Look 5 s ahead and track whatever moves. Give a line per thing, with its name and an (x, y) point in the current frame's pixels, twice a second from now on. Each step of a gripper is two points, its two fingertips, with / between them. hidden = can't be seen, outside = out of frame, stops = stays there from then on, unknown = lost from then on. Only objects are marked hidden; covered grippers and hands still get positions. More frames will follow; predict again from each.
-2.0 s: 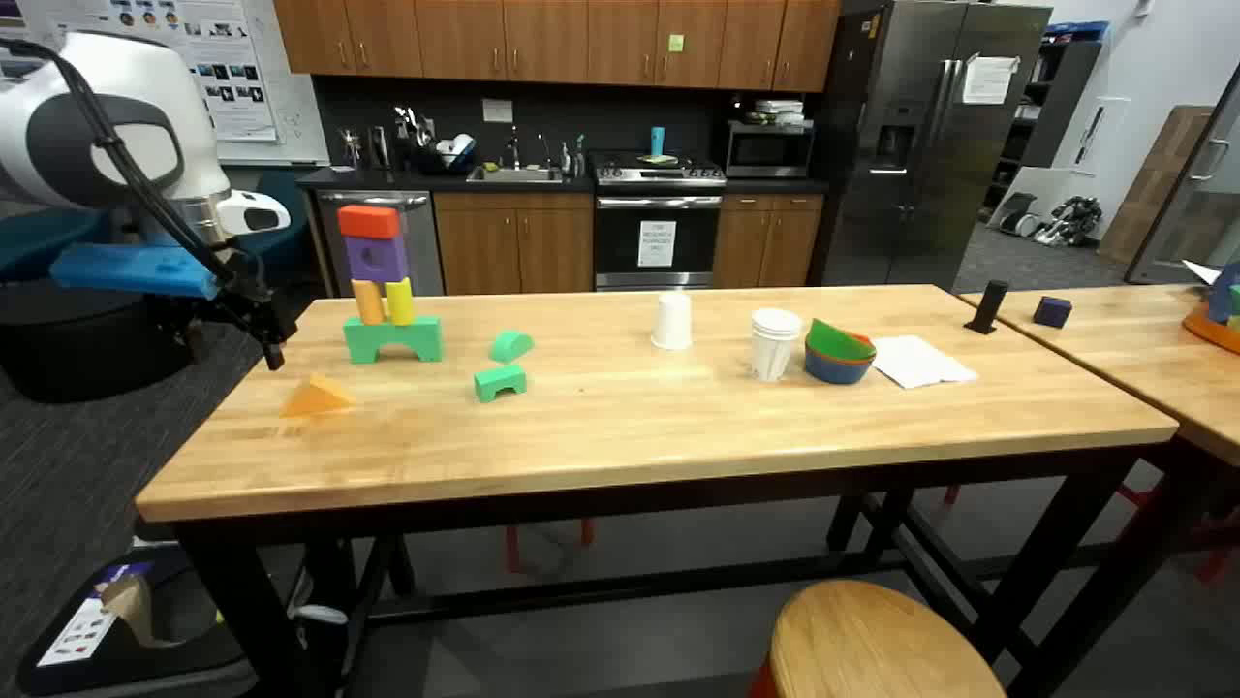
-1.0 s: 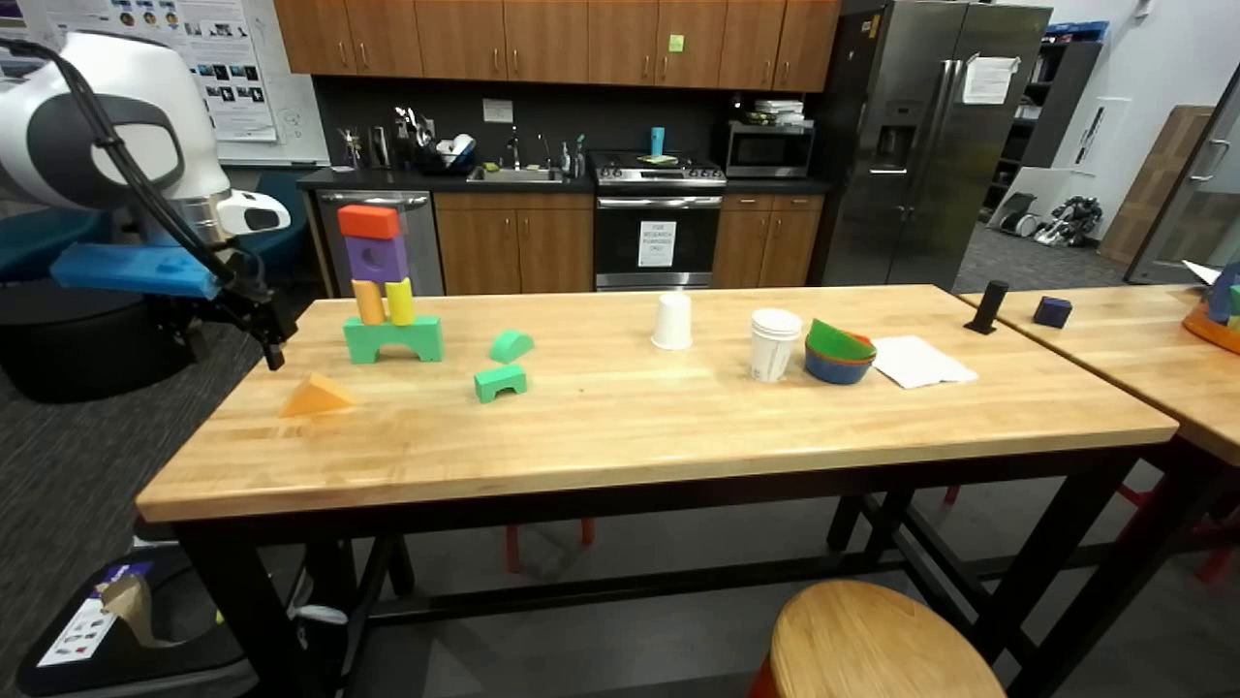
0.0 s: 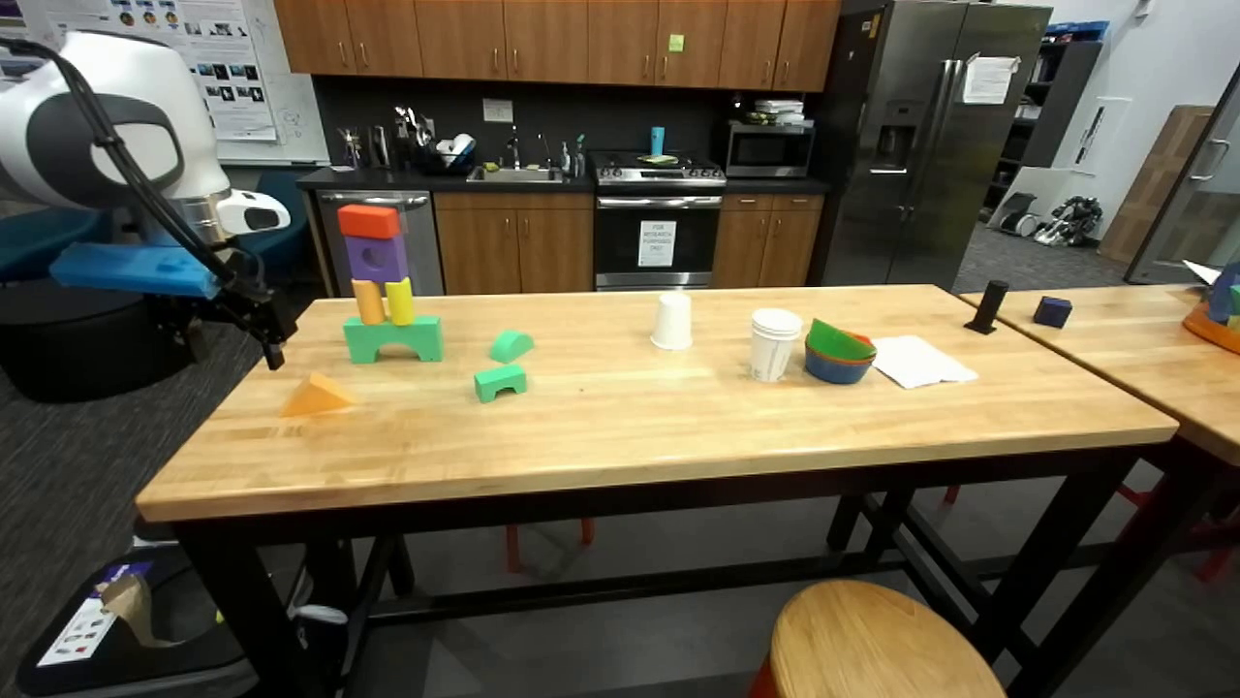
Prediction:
gripper: (276, 371)/(206, 366) (275, 371)/(207, 365) (308, 361)/(257, 351) (361, 343)/(320, 332) (365, 343)/(325, 332) (397, 326)/(361, 315) (458, 329)/(429, 315) (460, 358)/(441, 340) (461, 363)/(443, 345) (492, 376)/(475, 358) (508, 369)/(492, 352)

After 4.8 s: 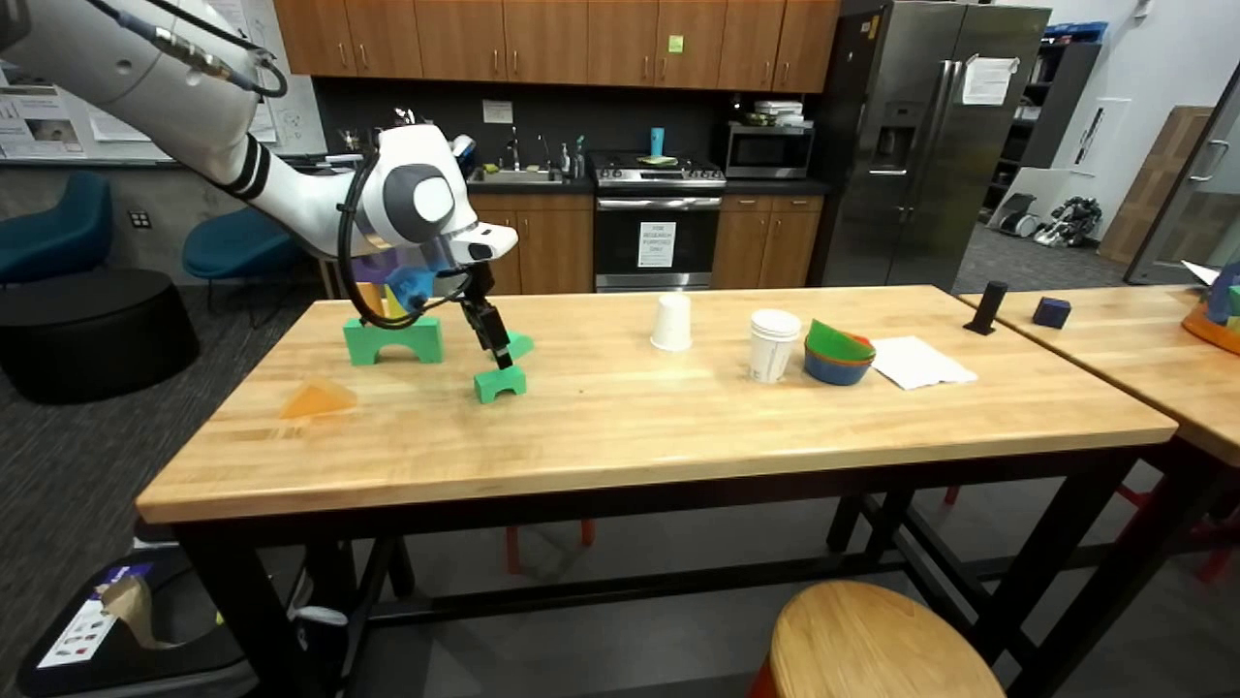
small green arch block: (500, 384) (500, 384) (500, 384) (500, 384) (500, 384) (501, 384) (505, 376) (506, 331) (482, 287) (478, 277) (475, 266)
gripper: (507, 369)/(490, 351) (508, 370)/(492, 353) (502, 376)/(488, 356) (508, 381)/(495, 359) (508, 390)/(495, 369) (500, 394)/(494, 385) (507, 391)/(500, 382) (510, 341)/(501, 334) (484, 300)/(472, 294) stops

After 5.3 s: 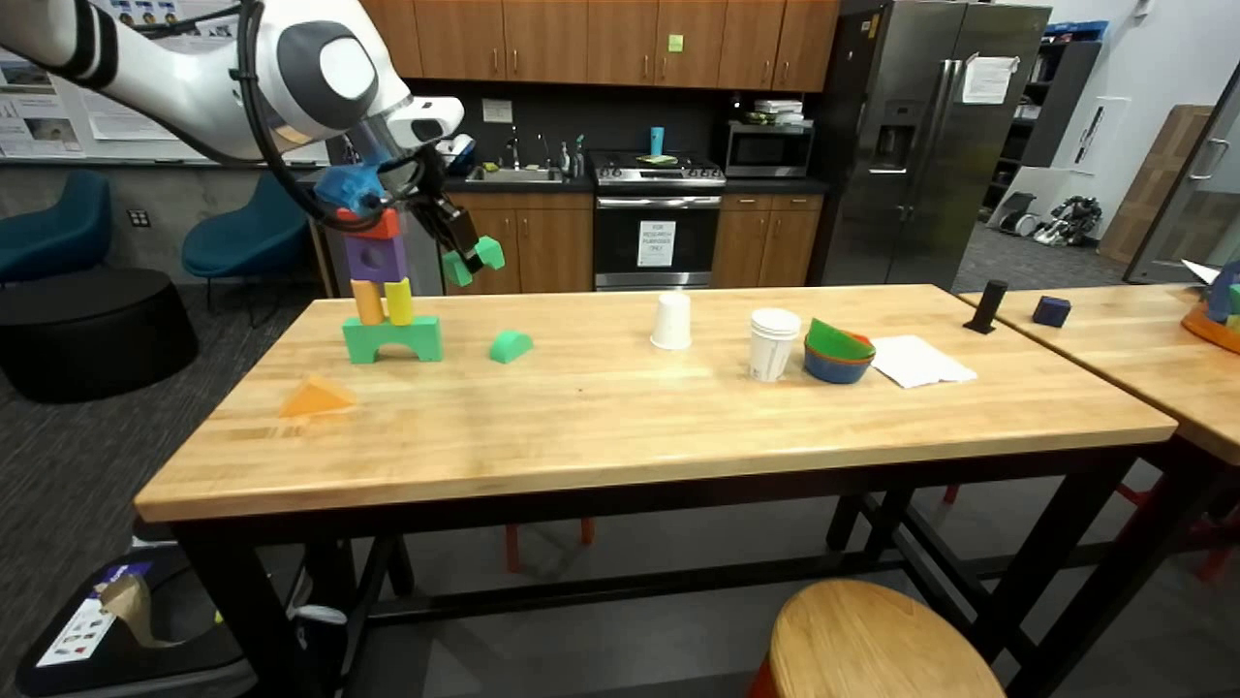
small green arch block: (473, 260) (491, 191) (487, 184) (474, 201) (476, 207) (479, 211) (479, 211) (478, 214) (473, 247) (463, 285) (444, 317)
gripper: (479, 273)/(466, 268) (501, 186)/(487, 183) (497, 204)/(482, 201) (471, 216)/(456, 213) (482, 221)/(467, 218) (483, 220)/(468, 218) (483, 221)/(468, 218) (483, 221)/(469, 218) (480, 232)/(466, 229) (466, 297)/(451, 295) (447, 328)/(430, 327)

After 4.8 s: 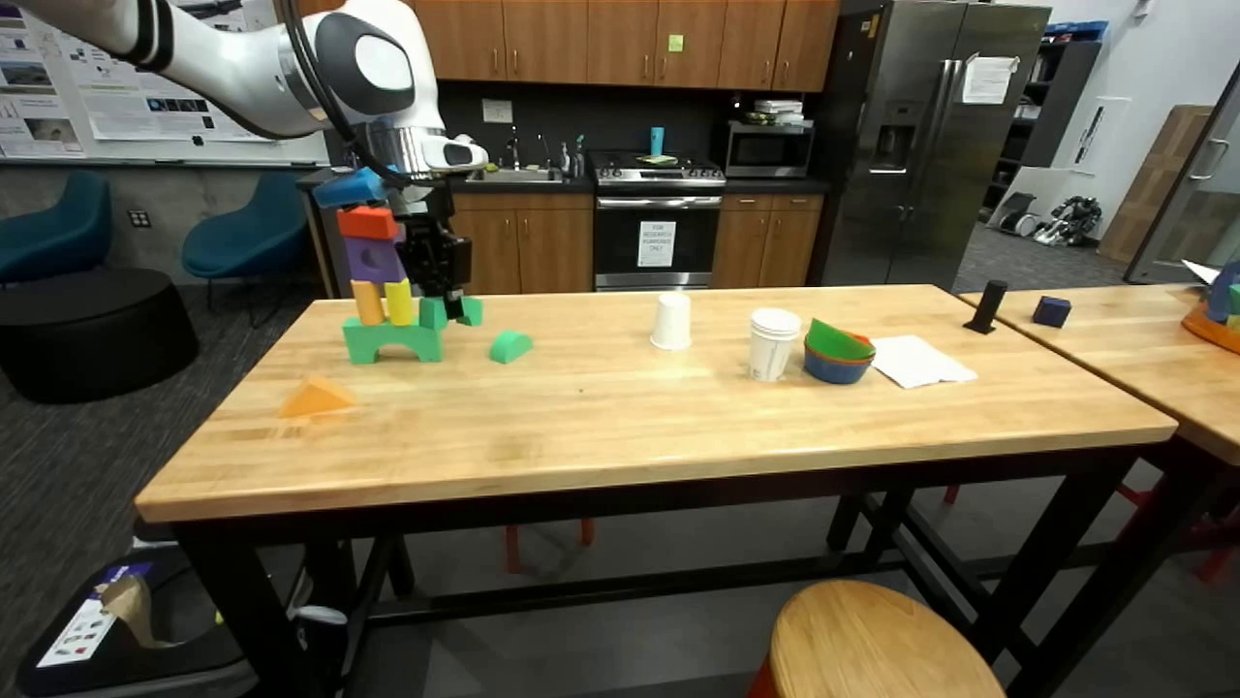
small green arch block: (451, 312) (433, 323) (430, 317) (426, 309) (394, 285) (362, 239) (368, 215) (398, 198) (409, 214) (398, 240) (381, 259)
gripper: (456, 321)/(440, 319) (437, 332)/(421, 331) (445, 317)/(426, 317) (436, 319)/(415, 319) (422, 307)/(395, 309) (366, 242)/(339, 242) (378, 227)/(351, 227) (411, 204)/(384, 202) (422, 229)/(404, 224) (404, 238)/(394, 229) (389, 253)/(377, 244)

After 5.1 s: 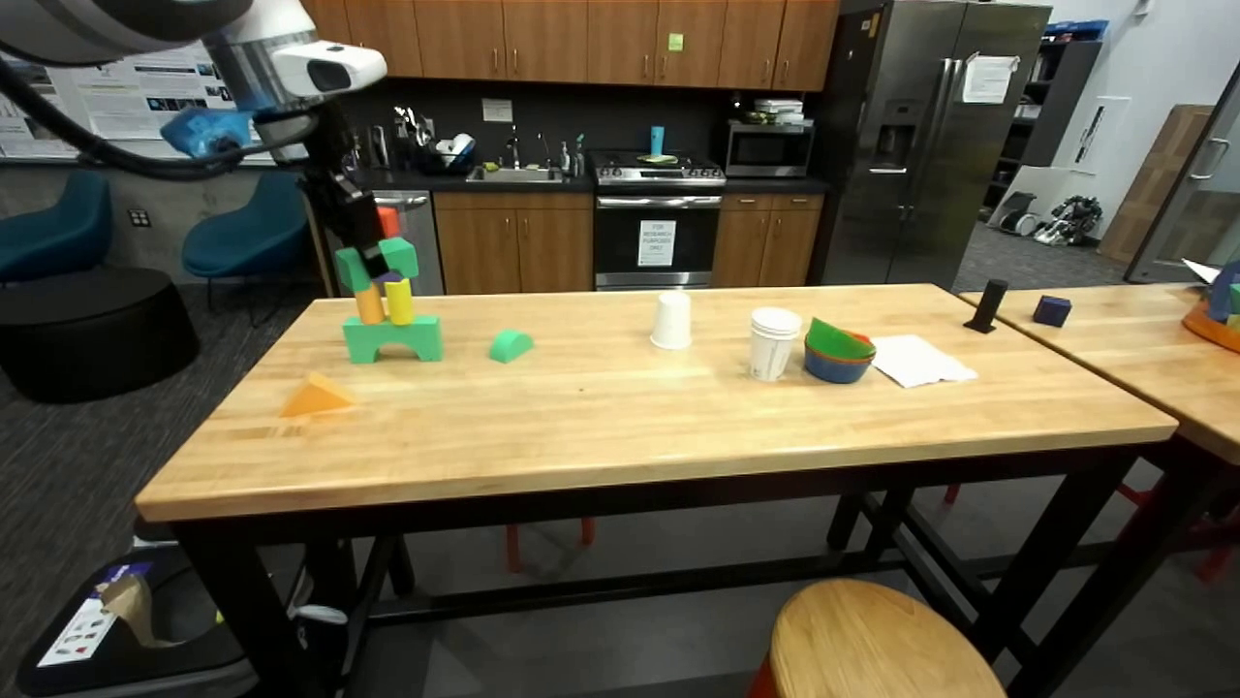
small green arch block: (376, 264) (370, 303) (374, 283) (381, 279) (379, 268) (372, 253) (364, 239) (378, 226) stops
gripper: (382, 278)/(368, 270) (375, 320)/(361, 311) (376, 302)/(369, 290) (382, 297)/(379, 283) (383, 297)/(379, 283) (370, 291)/(366, 277) (363, 257)/(359, 242) (379, 242)/(375, 228) stops

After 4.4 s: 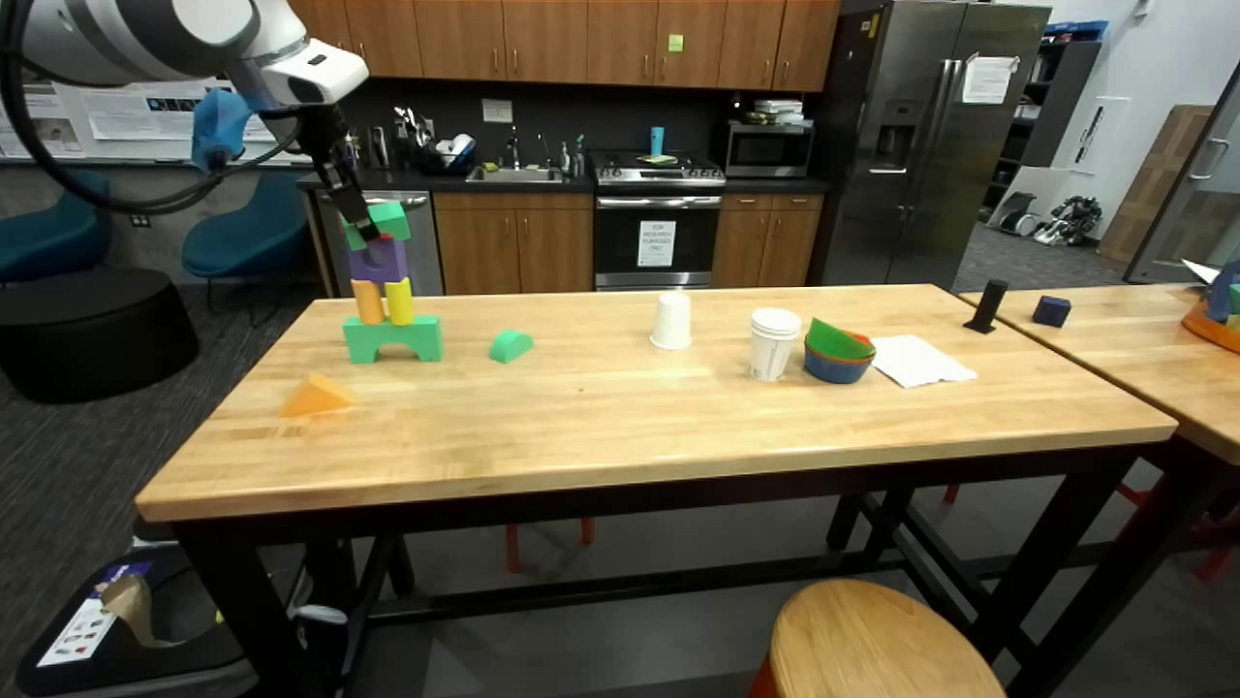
small green arch block: (378, 225) (377, 228) (376, 232) (376, 234) (379, 223) (371, 208) (370, 190) (372, 177) (374, 171) (384, 166) (389, 161)
gripper: (375, 242)/(370, 228) (375, 242)/(370, 228) (373, 245)/(368, 232) (376, 251)/(371, 238) (380, 242)/(375, 229) (370, 225)/(365, 214) (370, 206)/(364, 198) (373, 190)/(366, 184) (374, 183)/(370, 177) (381, 179)/(384, 169) (385, 176)/(390, 165)

